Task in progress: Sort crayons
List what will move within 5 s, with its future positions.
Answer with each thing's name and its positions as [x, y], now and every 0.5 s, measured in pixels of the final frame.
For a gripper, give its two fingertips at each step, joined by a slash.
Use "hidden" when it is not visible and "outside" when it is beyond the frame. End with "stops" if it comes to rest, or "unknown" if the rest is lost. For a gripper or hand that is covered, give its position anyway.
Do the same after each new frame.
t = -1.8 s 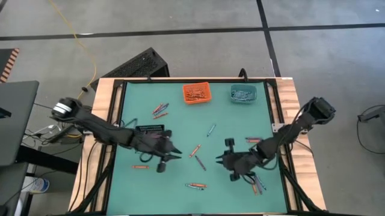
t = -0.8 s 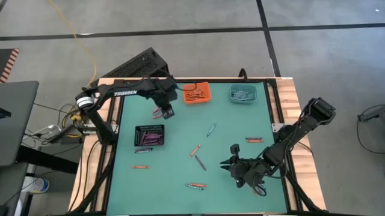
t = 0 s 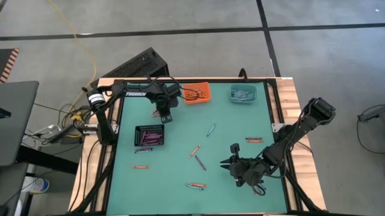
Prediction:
orange crayon: [161, 116] [161, 116] [160, 115] hidden hidden hidden hidden [196, 95] stops
robot's left gripper: [166, 112]/[166, 114] [162, 114]/[162, 116] [173, 110]/[174, 110] [198, 92]/[198, 92] [200, 93]/[200, 93] [197, 89]/[198, 93] [180, 103]/[181, 107] [197, 154]/[196, 157] [205, 177]/[204, 180] [206, 179]/[204, 182] [203, 150]/[203, 154]

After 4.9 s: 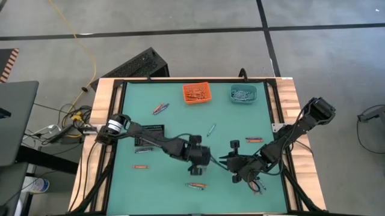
robot's left gripper: [204, 154]/[204, 158] [196, 146]/[197, 149] [195, 148]/[196, 148] [206, 129]/[206, 130] [200, 93]/[200, 93] [198, 89]/[199, 91] [187, 91]/[188, 94] [162, 109]/[163, 112] [158, 126]/[159, 130] [158, 132]/[158, 136] [159, 134]/[159, 138]
robot's right gripper: [220, 161]/[220, 158] [220, 161]/[220, 158] [220, 161]/[220, 158] [220, 161]/[220, 158] [218, 157]/[218, 155] [217, 153]/[217, 150] [215, 150]/[215, 147] [211, 150]/[212, 147] [210, 141]/[210, 138] [234, 151]/[235, 148] [248, 176]/[250, 175]

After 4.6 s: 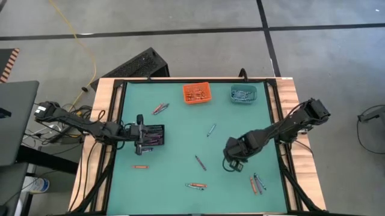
robot's right gripper: [239, 157]/[240, 154] [247, 179]/[249, 177] [246, 181]/[248, 180] [250, 184]/[252, 182] [249, 160]/[253, 156] [253, 144]/[253, 139] [254, 143]/[254, 138] [254, 143]/[254, 138] [256, 142]/[256, 139] [253, 143]/[254, 139] [251, 144]/[252, 142]

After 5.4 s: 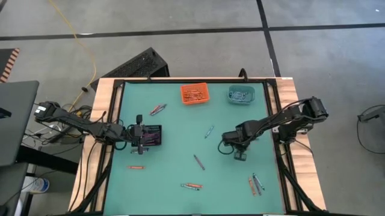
orange crayon: [250, 140] hidden hidden hidden hidden [192, 95] stops
robot's left gripper: [158, 132]/[158, 136] [158, 132]/[158, 136] [158, 132]/[158, 136] [158, 133]/[158, 136] [158, 135]/[158, 139] [158, 144]/[157, 147] [151, 168]/[150, 171] [152, 169]/[152, 172] [171, 110]/[172, 112] [167, 103]/[168, 105] [164, 103]/[166, 105]
robot's right gripper: [242, 146]/[242, 146] [205, 134]/[205, 134] [190, 95]/[190, 95] [192, 91]/[192, 88] [200, 119]/[200, 116] [210, 153]/[209, 149] [222, 168]/[220, 164] [222, 165]/[221, 161] [221, 162]/[220, 158] [221, 159]/[220, 155] [220, 158]/[220, 154]

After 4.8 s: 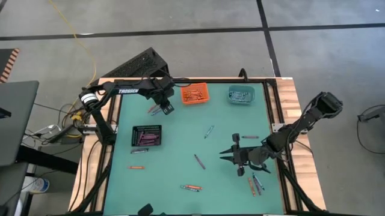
purple crayon: [159, 109] [159, 109] [161, 107] hidden hidden hidden hidden [149, 137] stops
blue crayon: [158, 111] [158, 111] [158, 122] [160, 128] stops
robot's left gripper: [166, 102]/[167, 104] [164, 104]/[165, 106] [168, 104]/[168, 104] [168, 114]/[168, 114] [153, 132]/[153, 132] [153, 131]/[153, 132] [157, 139]/[157, 143] [144, 160]/[145, 165] [142, 154]/[142, 158] [143, 150]/[144, 154] [143, 148]/[144, 152]

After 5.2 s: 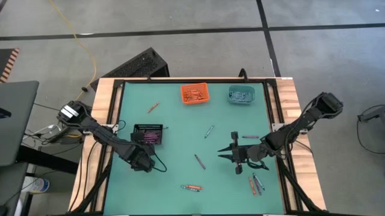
blue crayon: hidden hidden hidden hidden [184, 153] [194, 158] [199, 160] [200, 160] [203, 155] [216, 134] [229, 113]
robot's left gripper: [144, 148]/[144, 152] [143, 150]/[143, 154] [144, 154]/[144, 155] [150, 158]/[150, 158] [186, 156]/[186, 156] [200, 161]/[199, 162] [198, 162]/[198, 163] [201, 159]/[201, 159] [201, 159]/[201, 159] [194, 153]/[193, 158] [164, 147]/[165, 152]
robot's right gripper: [218, 155]/[218, 152] [218, 155]/[218, 152] [218, 155]/[218, 152] [218, 155]/[218, 151] [212, 159]/[211, 155] [199, 160]/[198, 155] [198, 165]/[196, 154] [198, 166]/[196, 156] [197, 160]/[196, 158] [202, 149]/[202, 149] [231, 112]/[231, 112]

